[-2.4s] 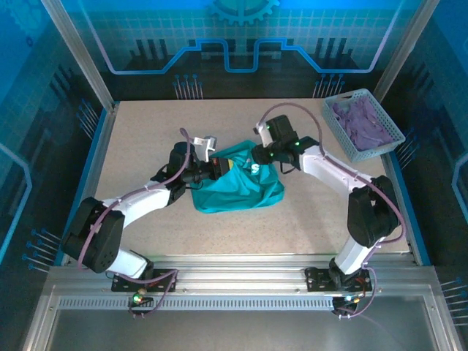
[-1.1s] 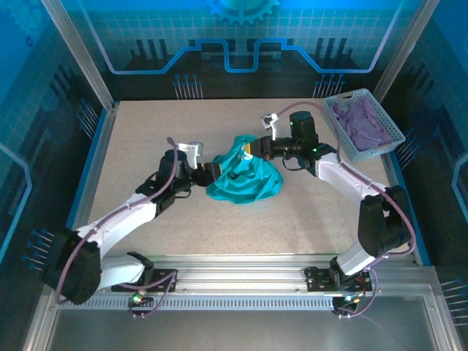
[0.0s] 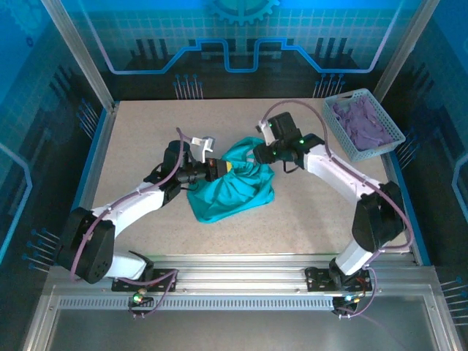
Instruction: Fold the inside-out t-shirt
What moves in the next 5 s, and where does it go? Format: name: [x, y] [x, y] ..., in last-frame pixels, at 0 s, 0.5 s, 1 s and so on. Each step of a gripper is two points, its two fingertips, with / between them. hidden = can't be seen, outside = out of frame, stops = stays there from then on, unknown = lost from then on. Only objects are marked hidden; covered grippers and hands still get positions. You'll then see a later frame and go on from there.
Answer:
teal t-shirt: [233, 182] [233, 182] [234, 182] [240, 183] [244, 183] [244, 183] [243, 183] [238, 184] [239, 171] [234, 163] [232, 168]
robot's left gripper: [230, 166]/[230, 166] [230, 166]/[230, 166] [227, 164]/[227, 164] [215, 162]/[218, 162] [222, 174]/[233, 178] [244, 170]/[245, 170] [239, 152]/[239, 152] [235, 152]/[235, 152] [218, 130]/[218, 130] [216, 102]/[216, 102] [199, 122]/[200, 122]
robot's right gripper: [258, 153]/[268, 149] [247, 169]/[257, 164] [248, 161]/[248, 161] [250, 147]/[250, 147] [246, 150]/[246, 150] [245, 147]/[245, 147] [253, 141]/[265, 137] [251, 189]/[262, 181] [266, 143]/[267, 143] [275, 119]/[275, 119] [251, 150]/[251, 150]

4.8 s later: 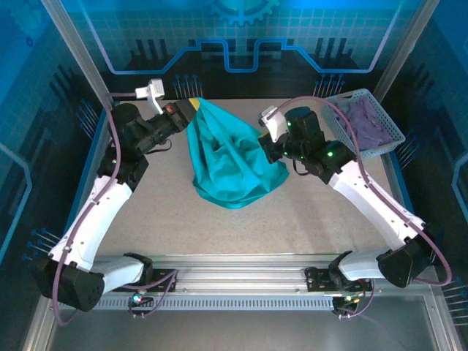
teal t-shirt: [231, 158] [234, 174] [237, 178] [241, 176] [246, 173] [248, 174] [245, 180] [247, 181] stops
robot's left gripper: [197, 101]/[198, 101] [201, 148]/[202, 148] [210, 183]/[221, 180] [224, 169]/[224, 169] [207, 121]/[207, 121] [210, 140]/[210, 140] [210, 143]/[210, 143] [203, 145]/[203, 145] [187, 161]/[197, 159] [213, 172]/[224, 177] [221, 162]/[229, 165]
robot's right gripper: [261, 138]/[261, 138] [245, 157]/[245, 157] [242, 158]/[242, 158] [255, 155]/[255, 155] [276, 122]/[276, 122] [254, 183]/[256, 180] [230, 178]/[239, 162] [237, 161]/[237, 161] [232, 159]/[232, 159] stops

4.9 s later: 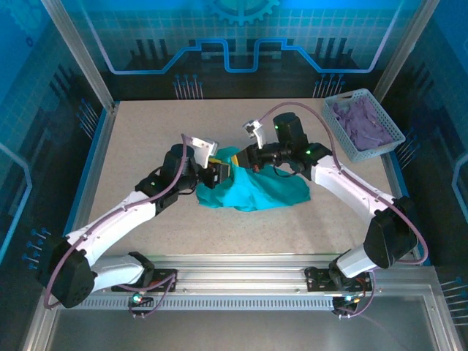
robot's left gripper: [221, 163]/[229, 167] [228, 160]/[228, 161] [227, 162]/[227, 162] [227, 163]/[227, 163] [214, 156]/[218, 155] [214, 169]/[223, 170] [220, 177]/[225, 177] [221, 170]/[227, 173] [232, 162]/[237, 165] [233, 162]/[238, 165] [234, 162]/[234, 162]
robot's right gripper: [233, 159]/[233, 159] [236, 157]/[236, 157] [243, 165]/[252, 158] [232, 172]/[235, 168] [235, 168]/[235, 168] [235, 164]/[235, 164] [244, 152]/[244, 152] [242, 160]/[242, 160] [242, 160]/[242, 160] [242, 161]/[242, 161] [244, 154]/[245, 153]

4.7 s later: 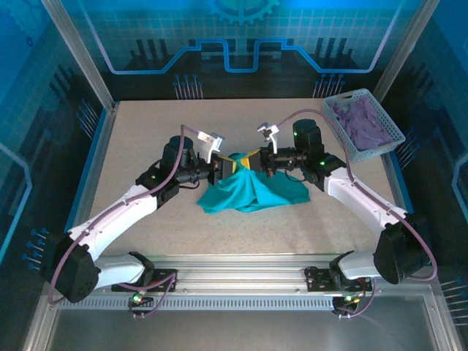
robot's left gripper: [234, 163]/[236, 164] [232, 159]/[232, 159] [230, 160]/[230, 160] [236, 160]/[236, 160] [236, 150]/[236, 150] [235, 150]/[236, 150] [234, 149]/[234, 149] [219, 150]/[229, 150] [222, 163]/[232, 163] [232, 158]/[232, 158] [231, 157]/[231, 157]
robot's right gripper: [242, 161]/[242, 161] [240, 163]/[247, 157] [243, 172]/[248, 168] [264, 139]/[267, 138] [242, 179]/[252, 168] [225, 171]/[236, 162] [248, 162]/[248, 162] [250, 165]/[250, 165] [250, 164]/[250, 164] [268, 156]/[268, 156] [261, 174]/[269, 168]

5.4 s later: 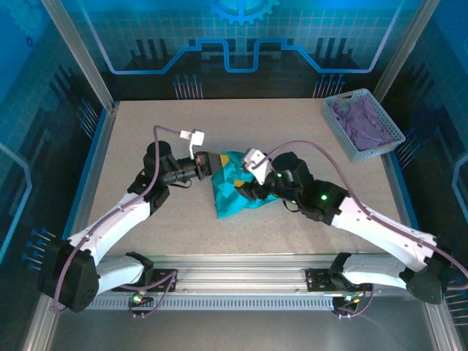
robot's left gripper: [228, 158]/[228, 158] [225, 161]/[225, 161] [212, 163]/[222, 166] [215, 172]/[222, 173] [218, 165]/[227, 165] [230, 157]/[233, 157] [226, 159]/[226, 159] [227, 164]/[227, 164] [227, 166]/[227, 166] [227, 166]/[227, 166] [221, 158]/[221, 158]
robot's right gripper: [238, 180]/[251, 162] [247, 159]/[247, 159] [235, 162]/[235, 162] [234, 158]/[234, 158] [234, 158]/[234, 158] [236, 156]/[236, 156] [252, 154]/[252, 154] [252, 159]/[256, 155] [241, 171]/[247, 160] [239, 162]/[243, 152] [246, 156]/[246, 156]

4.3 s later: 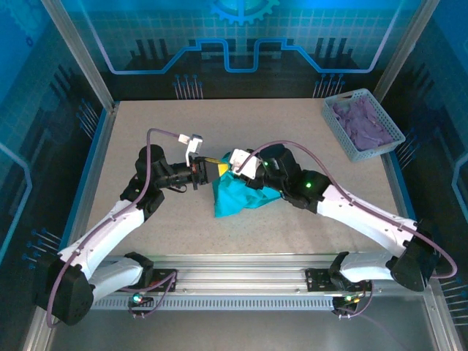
robot's left gripper: [227, 166]/[227, 166] [225, 164]/[225, 164] [212, 155]/[215, 156] [212, 165]/[223, 169] [226, 155]/[226, 155] [225, 165]/[225, 165] [226, 167]/[226, 168] [227, 168]/[227, 168] [227, 169]/[227, 169] [222, 163]/[222, 163] [218, 157]/[218, 157]
robot's right gripper: [239, 167]/[244, 157] [240, 157]/[240, 157] [240, 155]/[240, 155] [232, 153]/[232, 153] [252, 150]/[254, 149] [252, 171]/[258, 163] [235, 177]/[239, 170] [243, 171]/[247, 164] [239, 178]/[243, 171] [246, 174]/[246, 174] [243, 185]/[243, 184]

